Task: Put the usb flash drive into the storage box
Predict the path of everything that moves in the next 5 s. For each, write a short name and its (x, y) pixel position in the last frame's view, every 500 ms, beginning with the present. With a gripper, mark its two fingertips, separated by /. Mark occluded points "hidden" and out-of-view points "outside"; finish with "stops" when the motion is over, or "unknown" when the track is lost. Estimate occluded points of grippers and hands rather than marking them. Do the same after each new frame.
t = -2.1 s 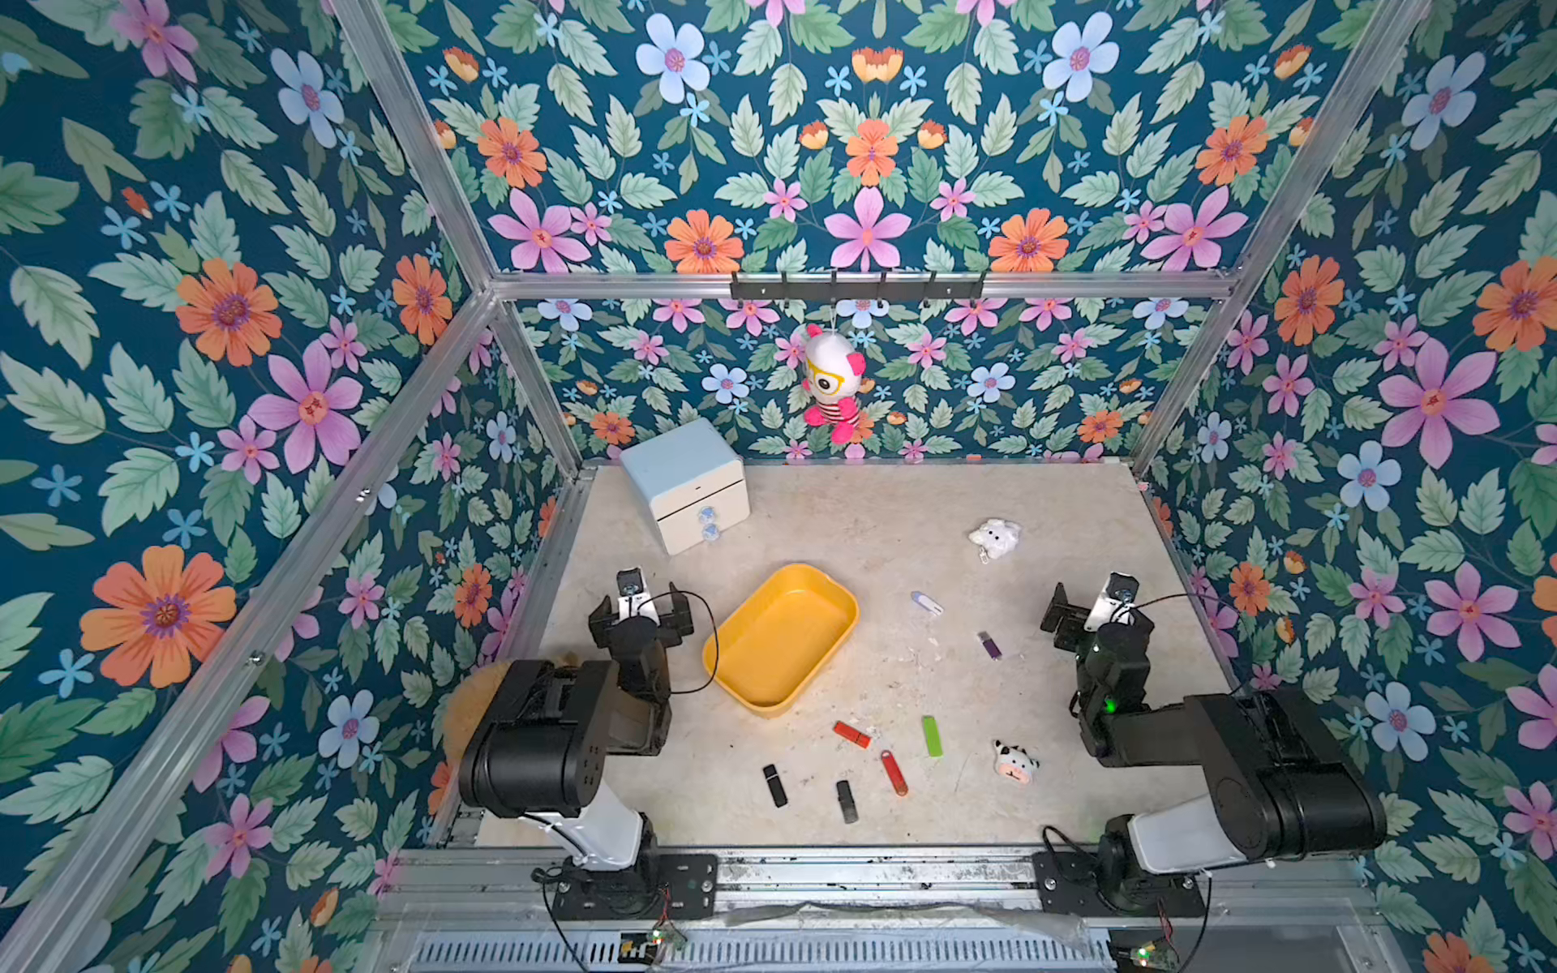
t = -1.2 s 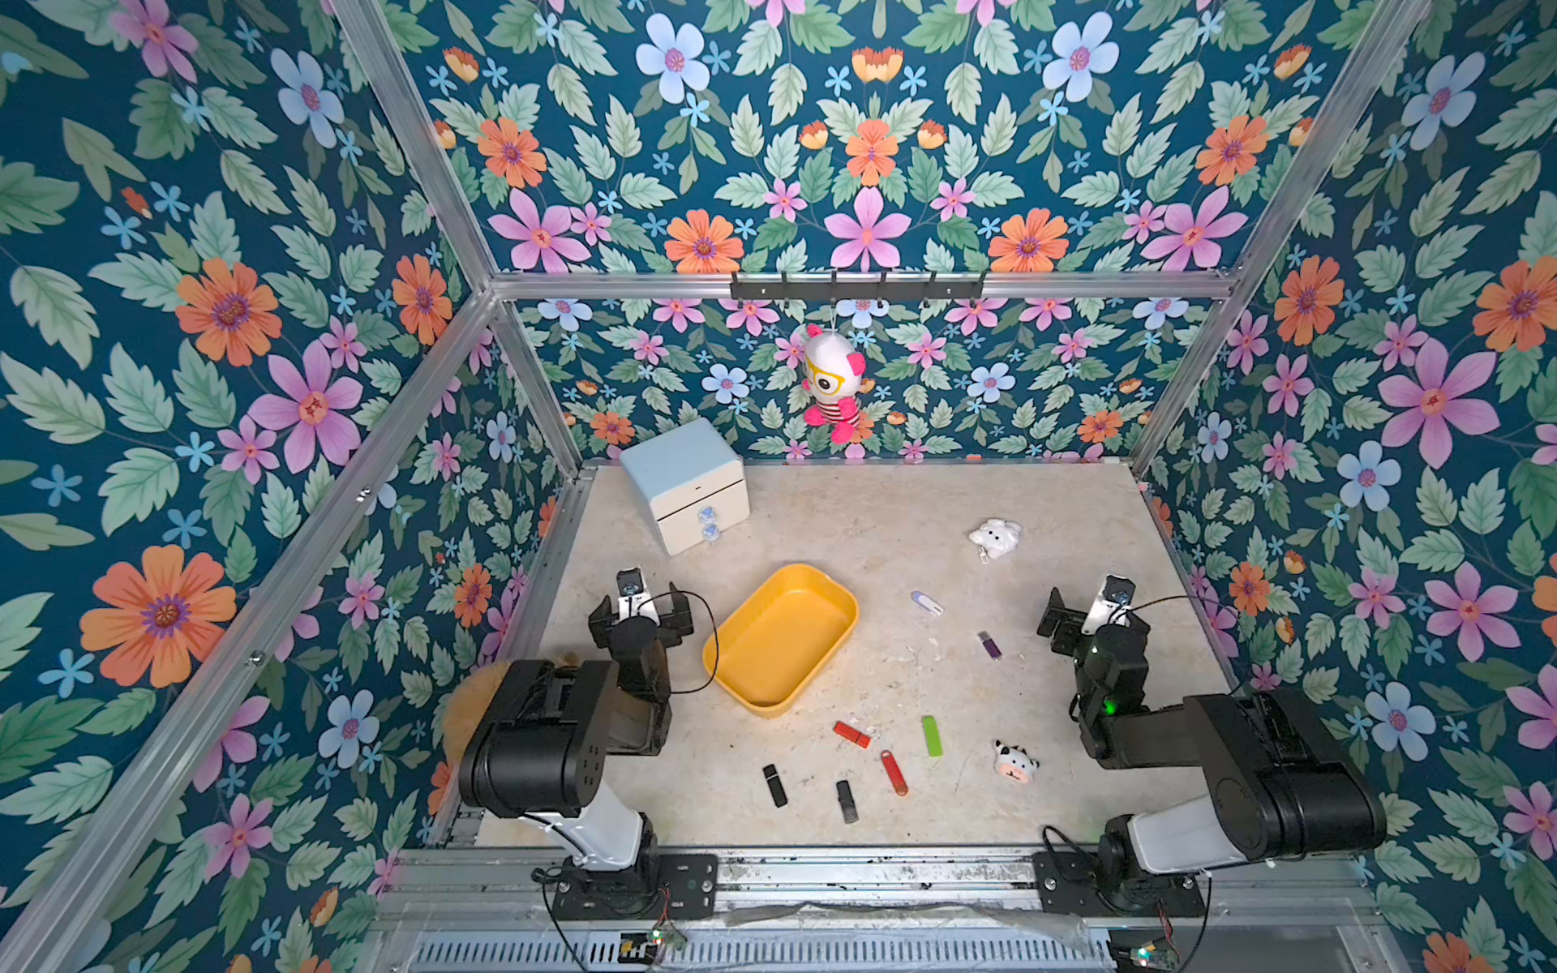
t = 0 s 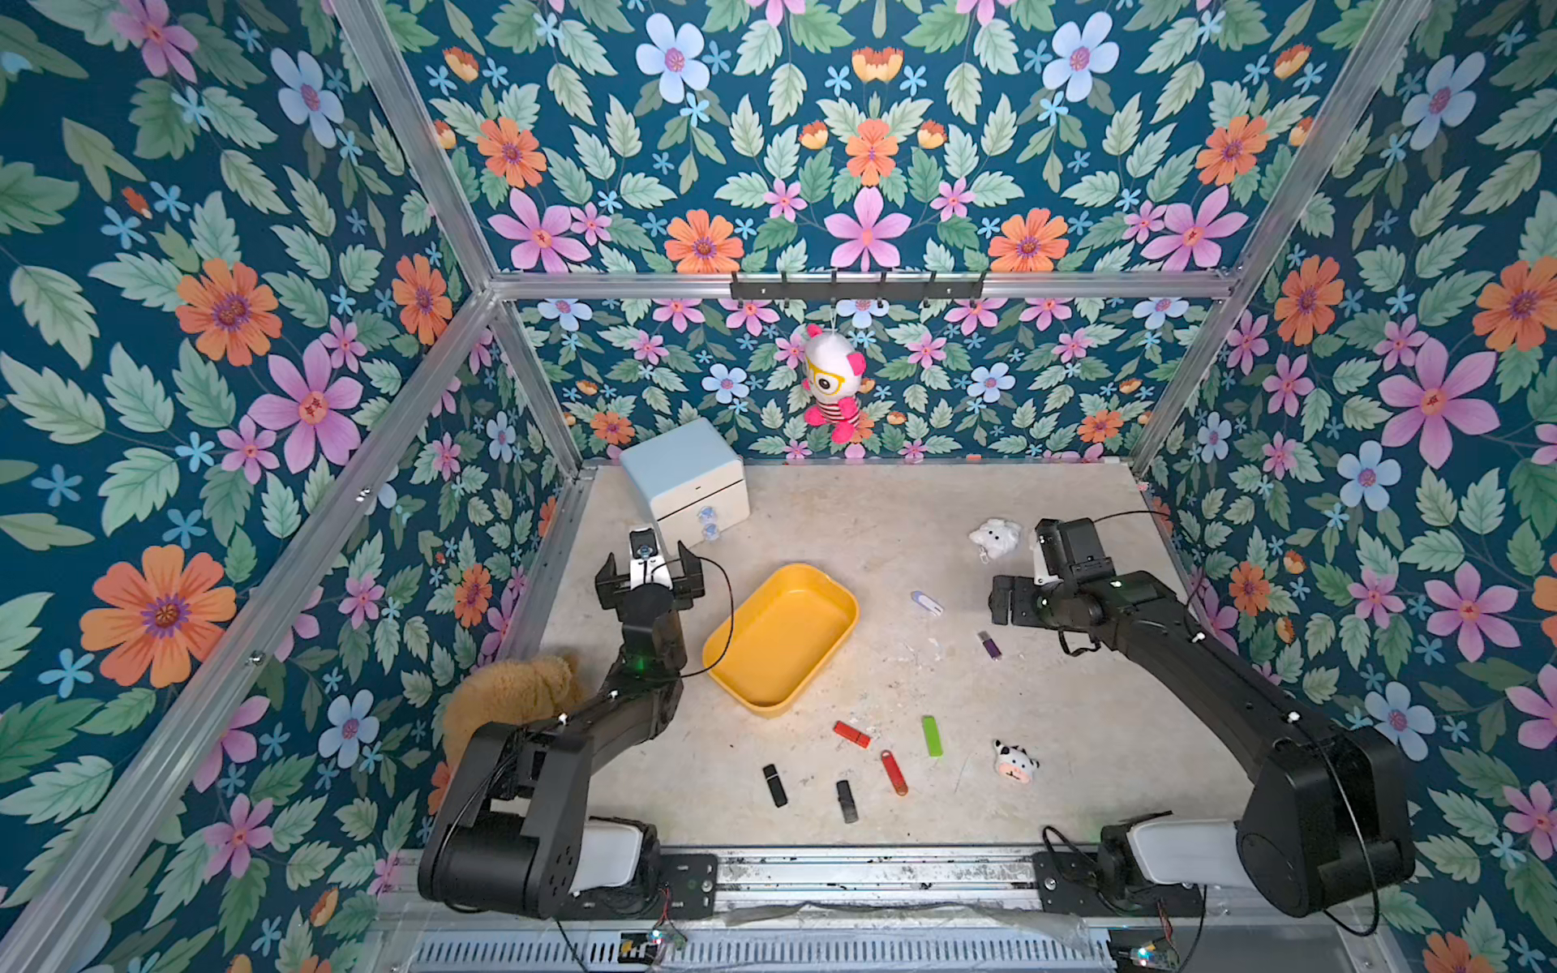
robot's left gripper: (611, 557)/(674, 545) (639, 529)/(705, 521) (653, 543)/(718, 538) (664, 544)/(728, 539) (696, 539)/(757, 540) (741, 523)/(799, 536) (800, 518)/(852, 543) (858, 546)/(897, 583) (876, 576)/(909, 617) (886, 576)/(918, 617) (898, 569)/(930, 610)
robot's right gripper: (992, 602)/(1052, 607) (975, 638)/(1017, 642) (973, 646)/(1006, 648) (975, 649)/(1002, 649) (983, 651)/(1000, 650) (989, 651)/(990, 651) (987, 641)/(994, 642) (1035, 618)/(1043, 621) (1050, 618)/(1057, 620) stops

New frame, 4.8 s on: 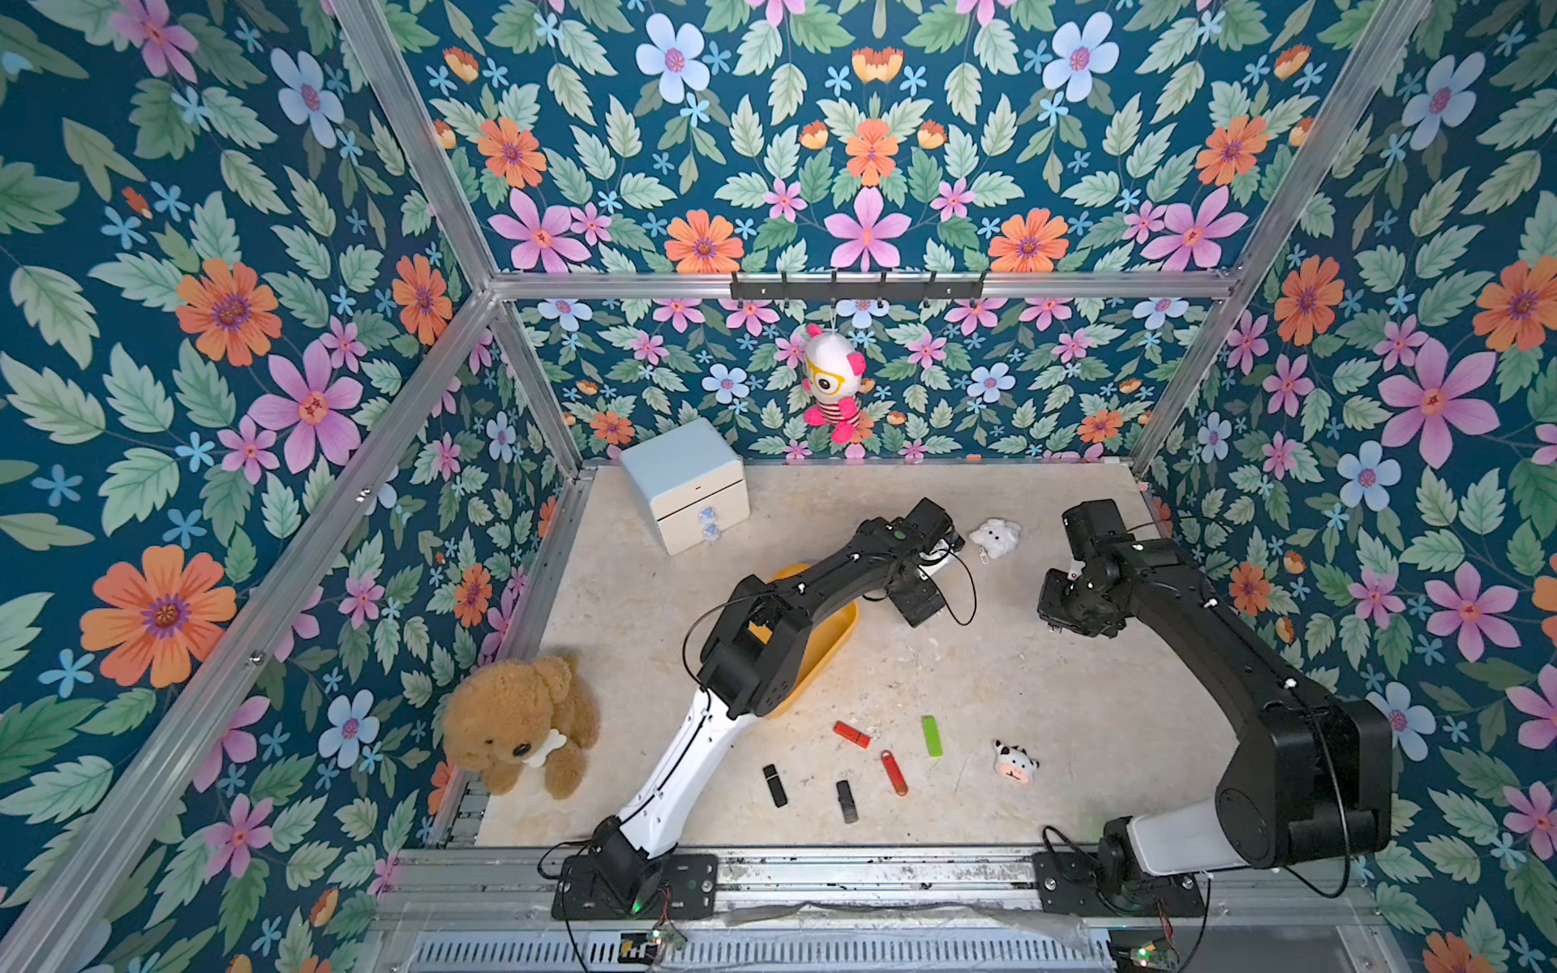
robot's left gripper: (892, 571)/(925, 612) (904, 575)/(935, 613) (911, 589)/(934, 615) (915, 598)/(928, 614) (906, 596)/(932, 627) (920, 591)/(943, 621) (927, 601)/(940, 618) (926, 613)/(933, 622) (924, 615)/(934, 629) (927, 624)/(930, 629) (915, 598)/(921, 604)

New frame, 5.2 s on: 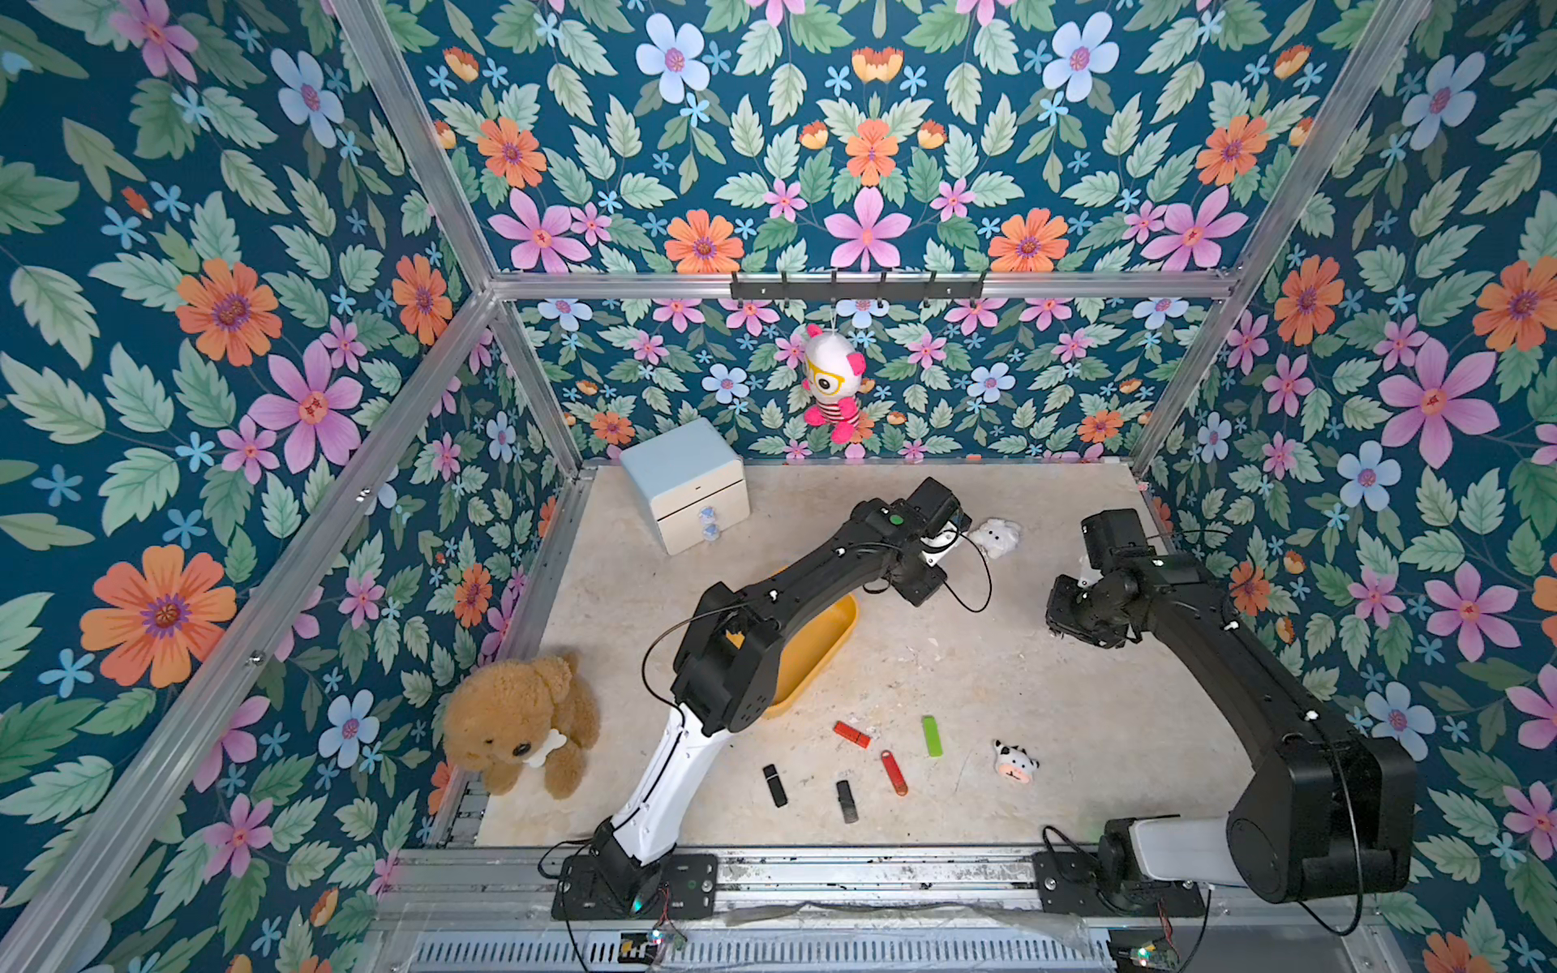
robot's left gripper: (913, 579)/(920, 585) (848, 576)/(855, 582) (793, 624)/(802, 628) (792, 621)/(800, 624) (788, 612)/(805, 620) (767, 553)/(802, 562) (689, 591)/(732, 589) (666, 599)/(712, 592) (667, 606)/(713, 599) stops
robot's right gripper: (1054, 622)/(1061, 625) (1022, 599)/(1029, 601) (1001, 593)/(1009, 595) (997, 592)/(1004, 593) (992, 597)/(1000, 598) (955, 589)/(962, 590) (858, 597)/(865, 596) (824, 604)/(831, 603) (823, 622)/(829, 621) (832, 618)/(838, 617) (844, 616)/(850, 615)

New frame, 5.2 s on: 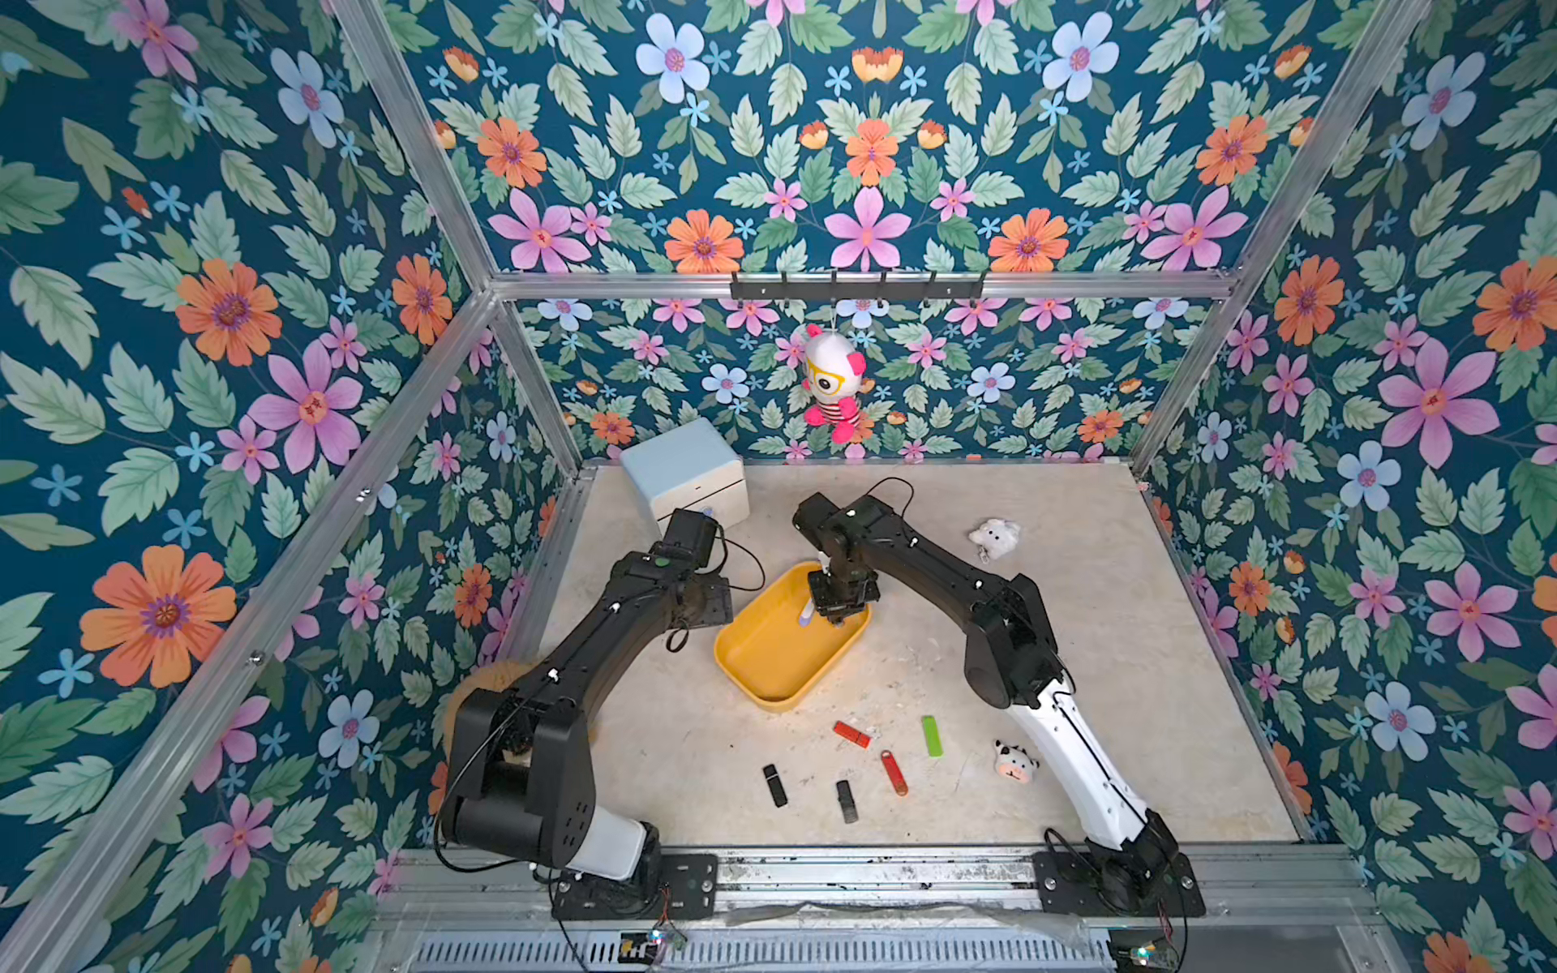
robot's left gripper: (672, 615)/(718, 609) (676, 619)/(725, 613) (669, 618)/(724, 610) (699, 638)/(757, 634) (710, 680)/(771, 675) (725, 728)/(785, 723) (741, 750)/(800, 743) (749, 766)/(807, 760) (747, 784)/(801, 776) (755, 792)/(791, 786) (757, 792)/(773, 789)
robot's right gripper: (833, 615)/(840, 614) (830, 621)/(840, 619) (820, 595)/(840, 592) (872, 617)/(905, 610) (915, 702)/(950, 696) (917, 727)/(948, 722) (917, 734)/(943, 731) stops

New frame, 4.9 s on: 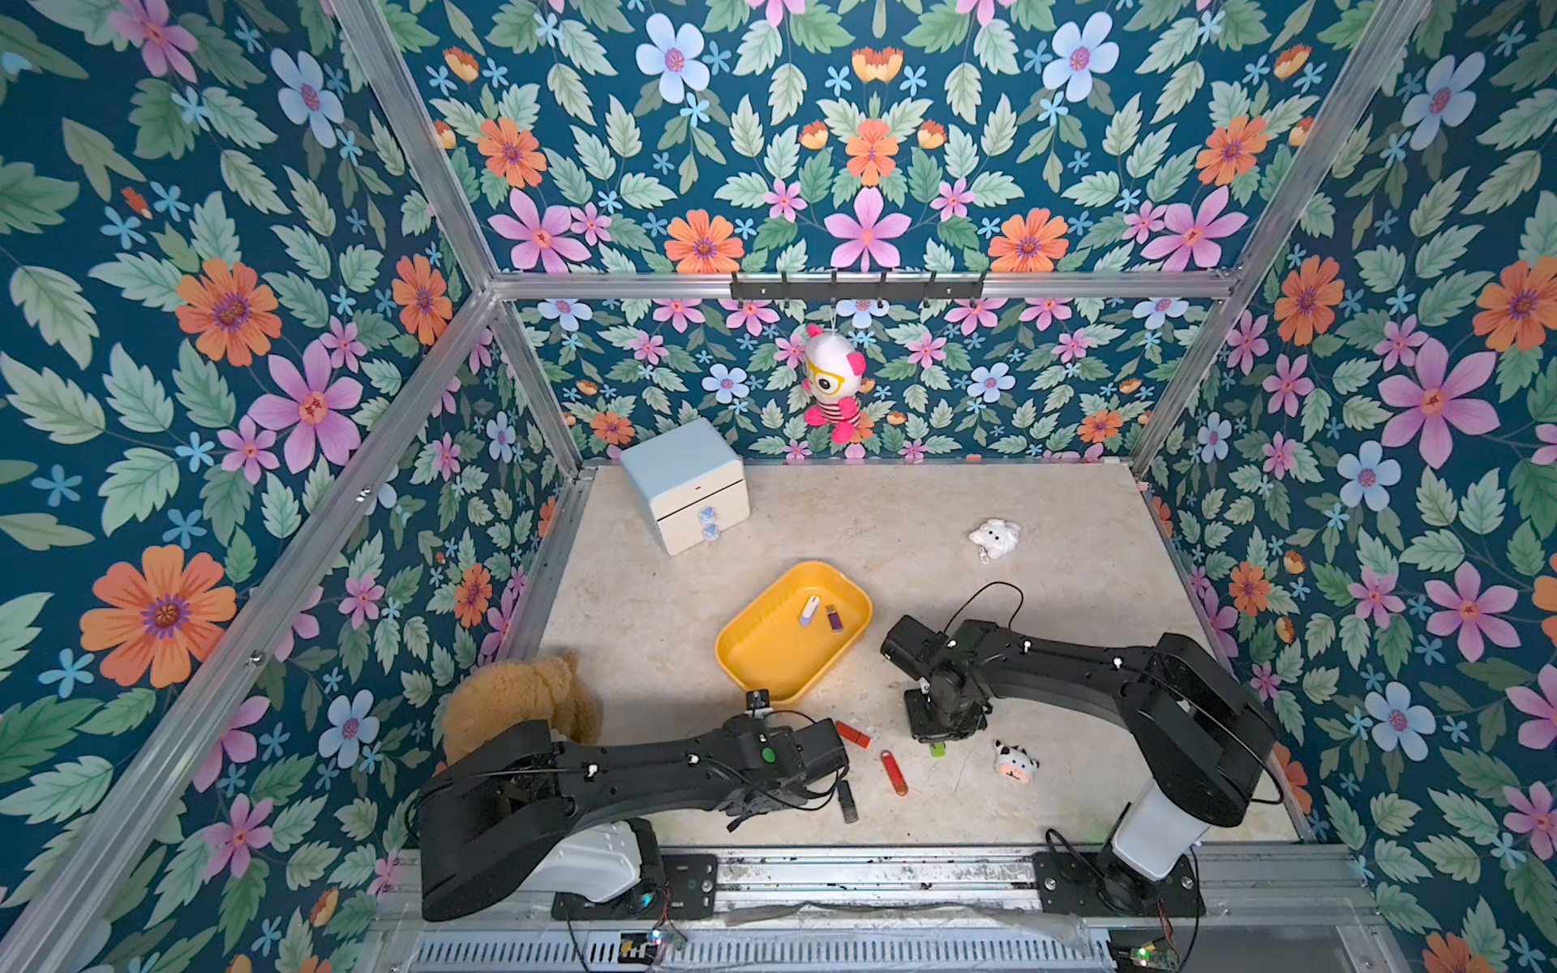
green usb flash drive: (934, 739) (934, 739) (924, 707) (887, 658) (840, 629) (821, 631) stops
robot's left gripper: (755, 793)/(775, 790) (763, 789)/(766, 789) (778, 774)/(788, 772) (754, 735)/(764, 732) (707, 696)/(717, 693) (701, 700)/(711, 698) (706, 702)/(716, 700) (708, 702)/(718, 700) (722, 688)/(732, 686) (757, 648)/(767, 647) (778, 627)/(786, 628)
robot's right gripper: (928, 738)/(938, 737) (929, 737)/(939, 736) (917, 698)/(928, 697) (879, 641)/(889, 639) (825, 615)/(835, 613) (806, 634)/(815, 631) (811, 641)/(820, 639) (812, 640)/(822, 637) (809, 635)/(829, 630) (847, 609)/(896, 601) (930, 668)/(989, 667)

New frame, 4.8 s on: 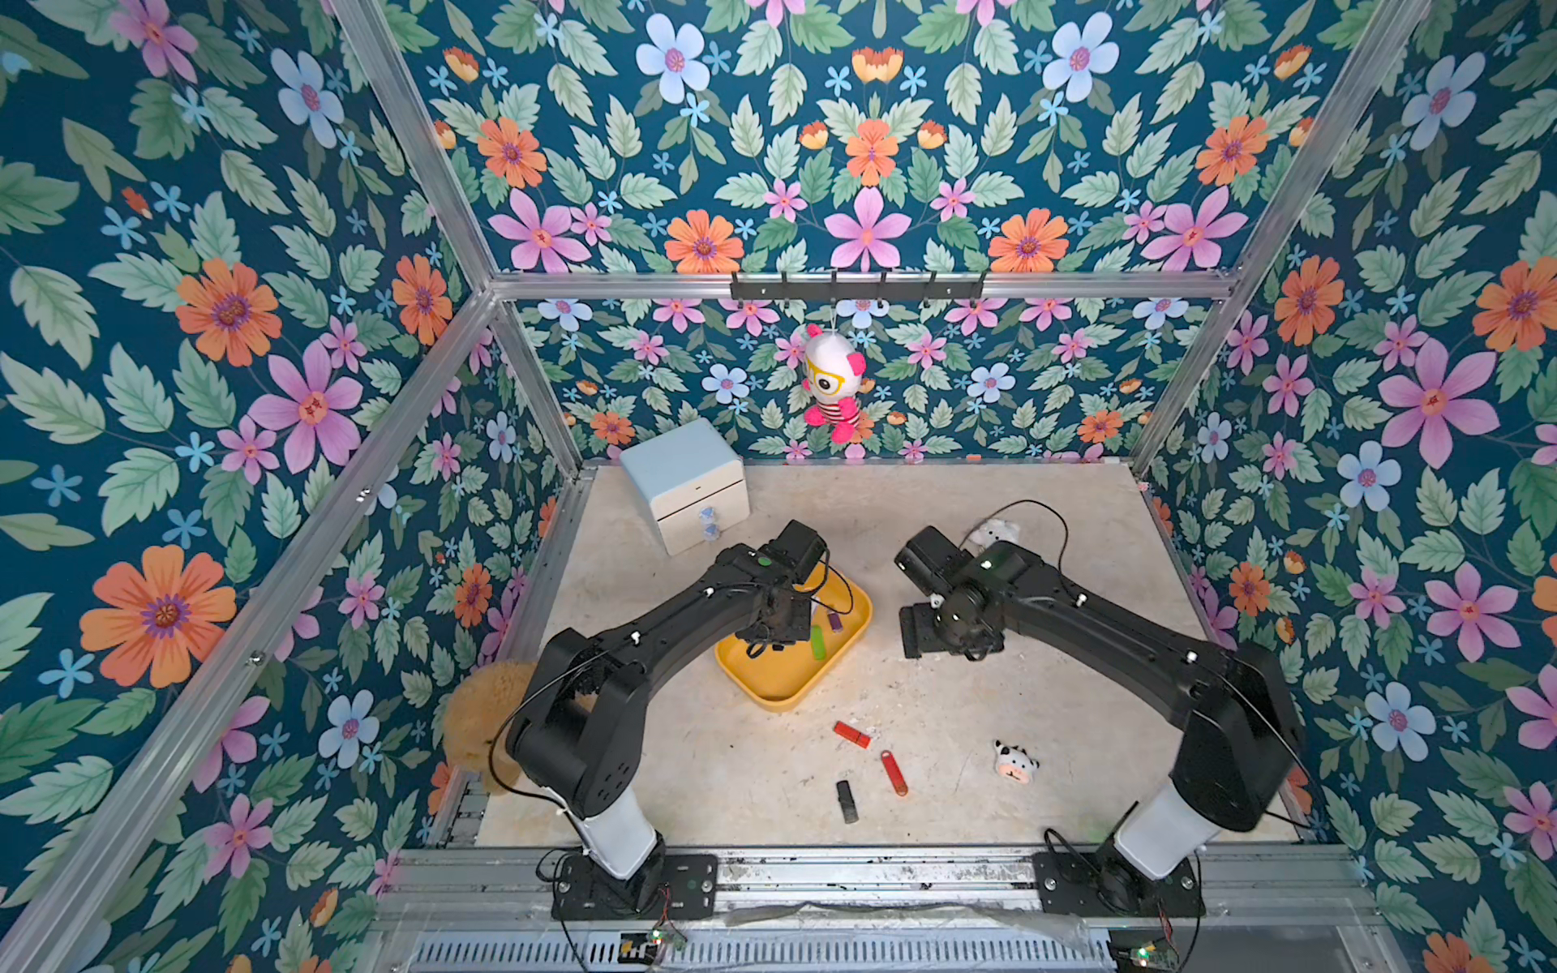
robot's left gripper: (775, 632)/(784, 632) (782, 626)/(790, 627) (783, 632)/(791, 633) (776, 628)/(800, 630) (771, 604)/(804, 604) (762, 670)/(798, 670) (751, 704)/(788, 703) (755, 739)/(793, 738) (767, 760)/(806, 760) (818, 778)/(856, 781) (824, 802)/(862, 806)
robot's right gripper: (911, 645)/(966, 641) (933, 676)/(991, 677) (923, 687)/(981, 686) (902, 716)/(958, 706) (888, 756)/(937, 742) (879, 782)/(914, 771) (885, 780)/(904, 774) (892, 777)/(897, 775) (926, 727)/(934, 727) (997, 694)/(1006, 695) (1002, 691)/(1011, 692)

